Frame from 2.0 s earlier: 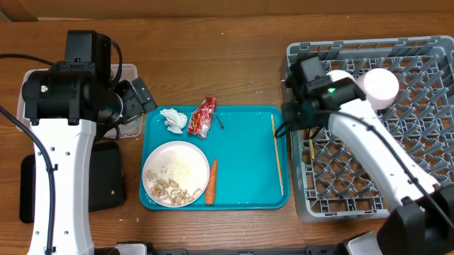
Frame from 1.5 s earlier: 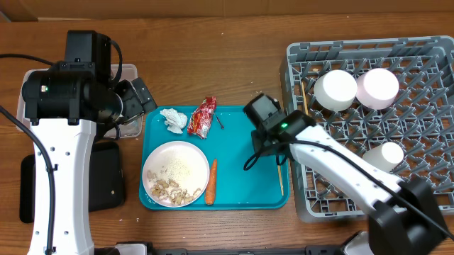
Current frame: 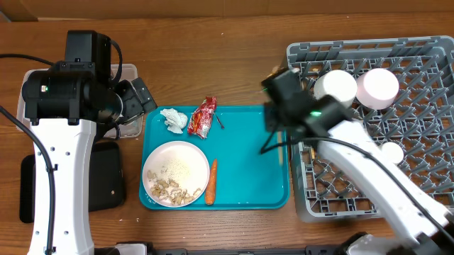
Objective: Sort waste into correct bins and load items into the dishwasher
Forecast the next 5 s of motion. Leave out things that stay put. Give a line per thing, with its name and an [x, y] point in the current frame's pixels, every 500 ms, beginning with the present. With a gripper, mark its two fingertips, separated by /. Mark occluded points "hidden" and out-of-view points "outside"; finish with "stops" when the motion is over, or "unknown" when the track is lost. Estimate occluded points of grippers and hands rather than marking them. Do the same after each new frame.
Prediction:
wooden chopstick: [278, 116] [296, 118] [307, 120] stops
red foil wrapper: [202, 118] [202, 118] [202, 118] [202, 118] [202, 118] [201, 114] [165, 102] [111, 99] [111, 112] stops
robot's left gripper: [110, 127]/[148, 105] [110, 127]/[148, 105] [117, 125]/[154, 102] [145, 98]/[182, 84] [184, 105]/[210, 105] [197, 120]/[197, 120] [143, 81]/[143, 81] [87, 100]/[111, 84] [147, 96]/[178, 90] [158, 118]/[182, 114] [164, 122]/[181, 120]
robot's right gripper: [284, 111]/[284, 111] [306, 114]/[319, 113] [311, 97]/[354, 99] [337, 118]/[385, 121] stops

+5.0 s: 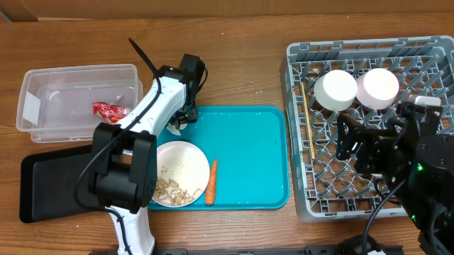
crumpled white tissue: [175, 123] [174, 127] hidden [114, 90] stops
orange carrot: [211, 182] [211, 182] [211, 182] [211, 182] [211, 182] hidden hidden [211, 182] hidden hidden [87, 201]
robot's left gripper: [164, 122]/[181, 120] [173, 119]/[173, 119] [122, 77]/[122, 76] [123, 92]/[147, 85] [192, 144]/[212, 146] [203, 192]/[220, 197] [203, 199]/[220, 203] [211, 193]/[217, 194] [212, 180]/[218, 181] [116, 177]/[124, 171] [86, 205]/[99, 182]

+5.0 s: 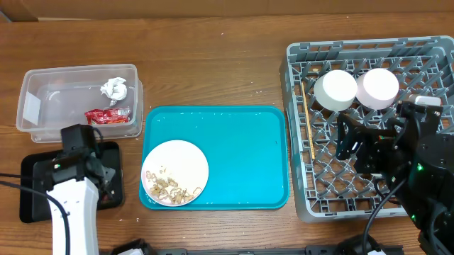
pale pink plate: [175, 173] [175, 173] [175, 173] [175, 173] [179, 165] [186, 131] [137, 117] [92, 140] [71, 166] [79, 152] [77, 159]
rice and peanut shell scraps: [173, 183] [173, 183] [173, 183] [173, 183] [177, 176] [183, 142] [135, 129] [91, 153] [75, 183] [84, 181] [81, 185]
robot's left gripper: [86, 205]/[99, 182] [105, 160]/[127, 141] [190, 173]/[212, 176] [205, 174]/[206, 174] [211, 165]/[211, 165] [219, 130]/[219, 130] [172, 116]/[172, 116] [119, 127]/[120, 127] [90, 138]/[90, 138] [85, 132]/[85, 131] [78, 148]/[78, 148]

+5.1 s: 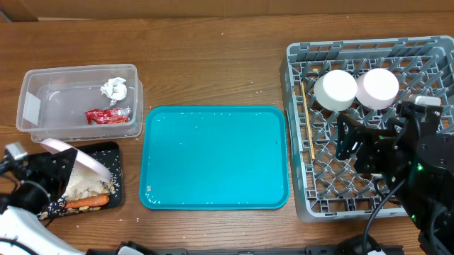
pale pink plate: [77, 160] [79, 149] [131, 103] [222, 100] [313, 96] [313, 114] [315, 115] stops
robot's left gripper: [75, 150]/[75, 150] [77, 146]/[77, 146] [137, 110]/[137, 110] [271, 79]/[271, 79] [314, 100]/[314, 100] [294, 107]/[314, 106] [237, 98]/[266, 93] [99, 141]/[151, 139] [74, 156]/[130, 151] stops
robot's right gripper: [337, 118]/[385, 121] [337, 118]/[385, 121] [337, 118]/[385, 121] [337, 118]/[385, 121] [337, 118]/[385, 121] [337, 118]/[385, 121] [337, 118]/[385, 121] [337, 118]/[385, 121] [337, 118]/[386, 121] [350, 134]/[393, 141] [331, 143]/[365, 147]

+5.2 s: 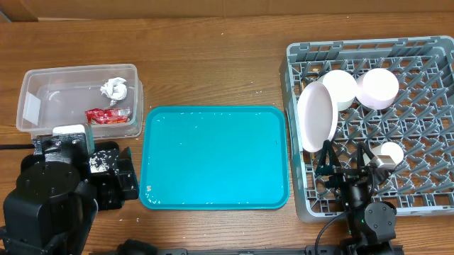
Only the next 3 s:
robot's left gripper: [73, 156]/[129, 151] [73, 156]/[129, 151] [60, 156]/[117, 146] [91, 139]/[140, 138] [125, 151]/[164, 154] stops

